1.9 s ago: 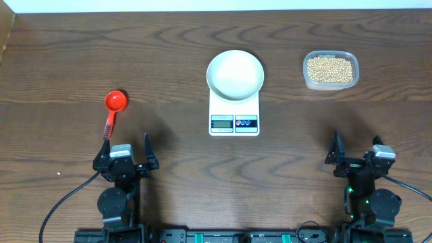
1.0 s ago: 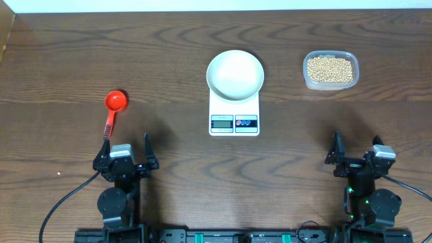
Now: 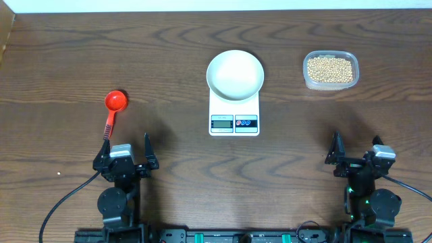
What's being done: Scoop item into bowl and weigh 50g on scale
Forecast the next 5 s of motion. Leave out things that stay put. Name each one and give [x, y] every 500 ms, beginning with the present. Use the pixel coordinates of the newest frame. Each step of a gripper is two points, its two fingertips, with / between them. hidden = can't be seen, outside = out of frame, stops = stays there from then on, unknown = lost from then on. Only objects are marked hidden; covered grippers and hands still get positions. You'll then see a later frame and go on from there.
red measuring scoop: [113, 110] [113, 110] [113, 110] [113, 110] [113, 110] [113, 110] [113, 110] [113, 110] [117, 110] [125, 114] [129, 115]
robot's left gripper: [109, 139]/[146, 136] [109, 139]/[146, 136] [109, 139]/[146, 136] [116, 134]/[152, 133] [111, 93]/[146, 91] [91, 100]/[121, 92] [97, 98]/[118, 96] [107, 98]/[112, 97] [112, 102]/[113, 102] [119, 118]/[119, 118] [113, 120]/[122, 107]

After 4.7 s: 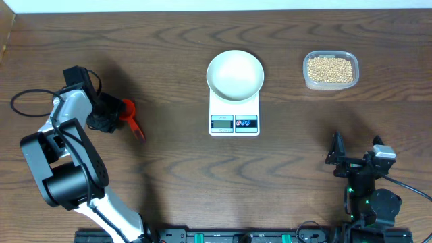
red measuring scoop: [129, 116] [129, 115] [129, 111] [128, 103] [136, 122] [155, 124] [164, 121] [173, 117] [173, 112] [171, 107] [187, 104]
robot's left gripper: [116, 124]/[123, 110] [113, 116]/[120, 108] [117, 112]/[118, 111] [111, 107]/[112, 106] [119, 128]/[119, 127] [139, 129]/[140, 128] [158, 121]/[159, 120] [158, 118]/[159, 117] [158, 115]/[159, 114] [156, 111]/[157, 110] [168, 113]/[168, 112]
robot's right gripper: [337, 133]/[374, 137] [337, 133]/[374, 137] [337, 133]/[374, 137] [337, 133]/[374, 137] [337, 133]/[374, 137] [338, 133]/[375, 137] [340, 133]/[376, 139] [316, 133]/[345, 128] [299, 108]/[315, 91] [243, 107]/[251, 93] [228, 105]/[240, 100]

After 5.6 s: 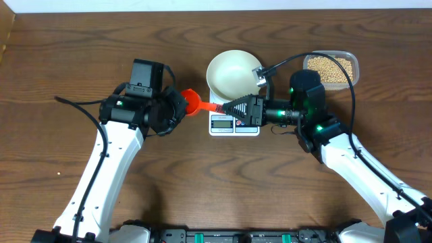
red measuring scoop: [200, 105] [204, 106] [205, 107] [210, 102] [237, 84] [297, 75] [320, 79] [325, 78] stops
robot's left gripper: [184, 110]/[184, 109] [190, 112]/[191, 111] [190, 112]/[191, 111] [185, 120]/[196, 107] [179, 120]/[192, 108] [199, 118]/[215, 115] [229, 133]/[239, 135] [244, 136]/[245, 136] [246, 123]/[247, 123] [239, 116]/[240, 117] [239, 117]/[240, 117]
robot's right gripper: [224, 107]/[228, 107] [220, 109]/[224, 109] [222, 109]/[222, 109] [225, 106]/[225, 106] [252, 89]/[252, 89] [320, 85]/[320, 85] [337, 90]/[337, 90] [340, 87]/[340, 87] stops

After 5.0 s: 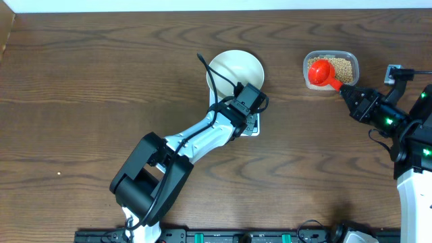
red measuring scoop: [327, 78] [327, 78] [327, 78] [327, 79] [327, 79] [327, 79] [327, 78] [350, 73] [350, 74] [376, 30] [378, 26]
robot's left gripper: [239, 117]/[240, 117] [238, 118]/[239, 119] [239, 120]/[240, 121] [239, 121]/[240, 121] [238, 121]/[239, 122] [234, 122]/[235, 123] [213, 111]/[214, 111] [143, 65]/[144, 65] [190, 85]/[191, 85] [223, 114]/[224, 114] [244, 123]/[245, 124]
robot's right gripper: [342, 88]/[342, 88] [342, 88]/[342, 88] [341, 88]/[341, 88] [341, 88]/[341, 88] [341, 88]/[341, 88] [341, 89]/[341, 89] [341, 88]/[341, 88] [359, 80]/[359, 80] [358, 80]/[358, 80] [387, 36]/[387, 36] [390, 28]/[390, 28]

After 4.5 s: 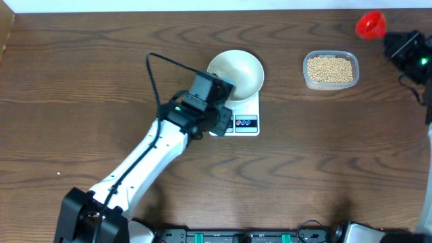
robot's left gripper: [223, 114]/[224, 114] [244, 123]/[245, 124] [243, 122]/[244, 123] [243, 118]/[244, 119] [241, 120]/[242, 120] [241, 121]/[241, 122] [241, 120]/[241, 121] [240, 120]/[241, 121] [240, 120]/[240, 121] [239, 121]/[240, 122] [237, 123]/[238, 123]
robot's right gripper: [387, 36]/[387, 36] [390, 28]/[390, 28] [389, 29]/[389, 29] stops

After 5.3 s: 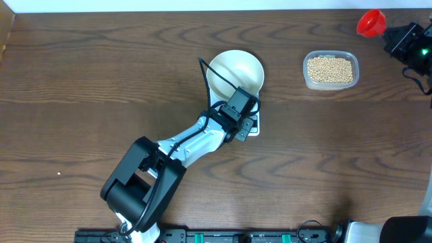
robot's left gripper: [238, 121]/[239, 121] [239, 119]/[240, 120] [240, 120]/[240, 120] [240, 122]/[241, 122] [239, 123]/[240, 123] [221, 100]/[222, 100] [164, 80]/[174, 80] [166, 101]/[178, 101] [188, 116]/[199, 119] [199, 126]/[215, 135] [194, 124]/[221, 138]

